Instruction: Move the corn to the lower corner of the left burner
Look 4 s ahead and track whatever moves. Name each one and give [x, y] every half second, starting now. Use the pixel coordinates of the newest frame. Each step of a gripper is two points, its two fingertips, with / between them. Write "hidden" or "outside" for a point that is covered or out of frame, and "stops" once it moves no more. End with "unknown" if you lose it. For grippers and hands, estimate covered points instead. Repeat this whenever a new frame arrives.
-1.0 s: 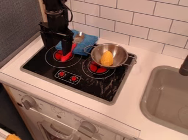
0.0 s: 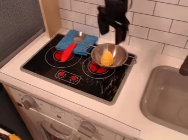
yellow toy corn: [107, 59] [107, 58] [107, 58] [108, 58] [84, 45] [43, 46] [33, 53] [34, 59] [34, 63]
black robot gripper: [103, 34]/[119, 44] [97, 45]/[111, 54] [95, 54]/[108, 62] [99, 58]/[110, 64] [75, 46]/[86, 52] [32, 48]/[44, 53] [22, 55]/[36, 59] [22, 59]/[38, 64] [23, 61]/[39, 66]

